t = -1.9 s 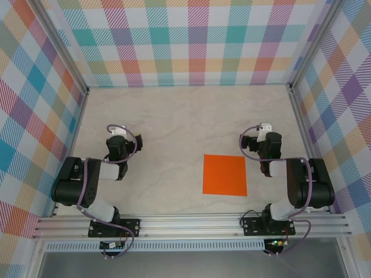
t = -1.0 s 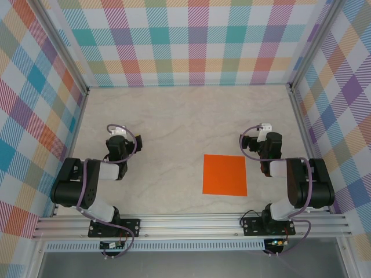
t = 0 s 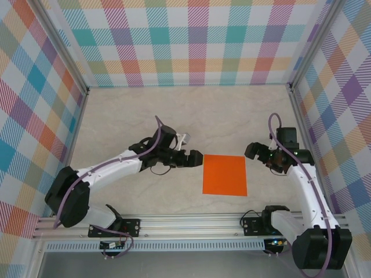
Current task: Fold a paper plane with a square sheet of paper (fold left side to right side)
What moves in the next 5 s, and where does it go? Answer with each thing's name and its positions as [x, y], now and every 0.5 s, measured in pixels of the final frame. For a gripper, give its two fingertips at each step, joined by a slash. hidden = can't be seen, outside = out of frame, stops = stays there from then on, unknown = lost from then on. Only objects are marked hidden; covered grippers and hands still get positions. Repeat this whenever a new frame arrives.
robot's left gripper: [188, 163]/[203, 161] [203, 169]/[218, 166] [207, 174]/[222, 170] stops
robot's right gripper: [249, 152]/[268, 161] [239, 166]/[259, 175] [234, 165]/[253, 172] [229, 169]/[249, 175] [228, 170]/[247, 176] [225, 170]/[244, 175] [225, 170]/[245, 175] [226, 159]/[245, 164] [226, 158]/[245, 162] [224, 162]/[243, 166] [219, 165]/[239, 169]

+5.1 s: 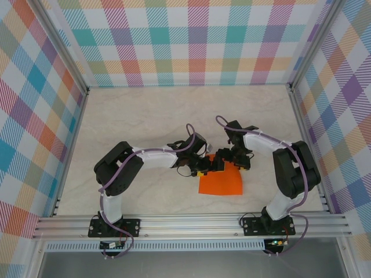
orange square paper sheet: [220, 175] [217, 174] [216, 171] [217, 154] [211, 146] [206, 146] [201, 150] [194, 156] [190, 159] [192, 159] [194, 159]
robot's left gripper: [207, 174]/[223, 171] [208, 174]/[223, 172] [181, 152]/[195, 146] [171, 142]/[179, 137] [181, 131]/[185, 133] [193, 139]/[195, 142] [195, 140]/[195, 140] [182, 147]/[182, 147] [174, 150]/[174, 150] [176, 149]/[178, 148] [186, 148]/[194, 145]
robot's right gripper: [218, 165]/[238, 168] [217, 166]/[228, 168] [218, 161]/[223, 163] [216, 139]/[219, 140] [213, 135]/[214, 135] [208, 138]/[208, 136] [208, 136]/[211, 134] [211, 139]/[227, 139] [204, 147]/[209, 150] [202, 156]/[205, 158] [203, 156]/[206, 158]

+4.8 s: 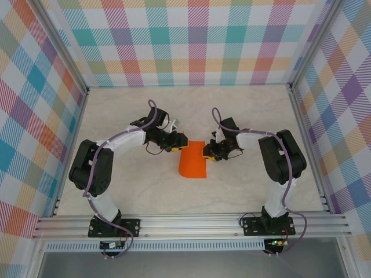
robot's left gripper: [182, 148]/[188, 146] [187, 149]/[195, 146] [189, 148]/[196, 145] [191, 148]/[195, 146] [187, 147]/[194, 145] [185, 157]/[193, 154] [187, 158]/[194, 156] stops
robot's right gripper: [203, 156]/[206, 158] [202, 155]/[206, 157] [198, 140]/[202, 144] [195, 143]/[198, 146] [199, 147]/[199, 147] [203, 150]/[203, 150] [203, 151]/[206, 152] [208, 148]/[214, 150] [210, 154]/[215, 156] stops

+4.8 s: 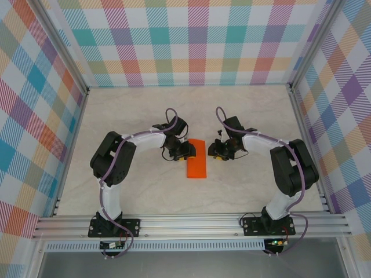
robot's left gripper: [186, 159]/[194, 157] [186, 159]/[194, 157] [186, 159]/[194, 157] [186, 159]/[194, 157] [186, 159]/[194, 157] [186, 159]/[194, 157] [186, 158]/[196, 157] [194, 150]/[199, 149] [195, 159]/[199, 158] [192, 161]/[197, 159] [183, 159]/[188, 158]
robot's right gripper: [209, 155]/[213, 157] [208, 155]/[212, 156] [208, 155]/[212, 156] [206, 155]/[207, 155] [204, 159]/[204, 159] stops

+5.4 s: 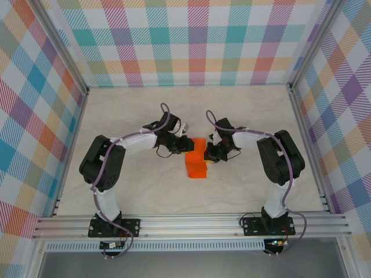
robot's left gripper: [191, 151]/[194, 150] [194, 153]/[197, 152] [190, 152]/[194, 151] [187, 140]/[192, 138] [178, 138]/[182, 136] [195, 151]/[199, 150] [195, 151]/[199, 150] [195, 151]/[199, 150] [195, 152]/[200, 151] [197, 157]/[202, 156] [195, 161]/[199, 160]
robot's right gripper: [205, 161]/[205, 161] [205, 161]/[205, 161] [205, 162]/[205, 162] [205, 162]/[205, 162] [205, 162]/[205, 162] [205, 161]/[205, 161] [206, 155]/[207, 155] [202, 142]/[202, 142] [201, 145]/[201, 145] stops

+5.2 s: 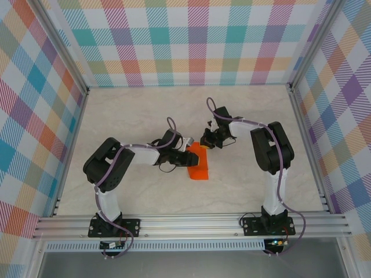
robot's left gripper: [195, 164]/[199, 163] [195, 168]/[199, 169] [197, 177]/[201, 177] [197, 184]/[201, 185] [185, 168]/[192, 168] [191, 156]/[197, 154] [192, 152]/[197, 150] [190, 160]/[198, 162] [198, 173]/[210, 183] [205, 172]/[218, 185] [202, 171]/[211, 181]
robot's right gripper: [201, 146]/[201, 146] [201, 147]/[201, 147] [201, 147]/[201, 147] [201, 147]/[201, 147] [205, 148]/[205, 148] [207, 137]/[214, 139] [208, 161]/[215, 164] [206, 159]/[209, 161] [205, 155]/[207, 156] stops

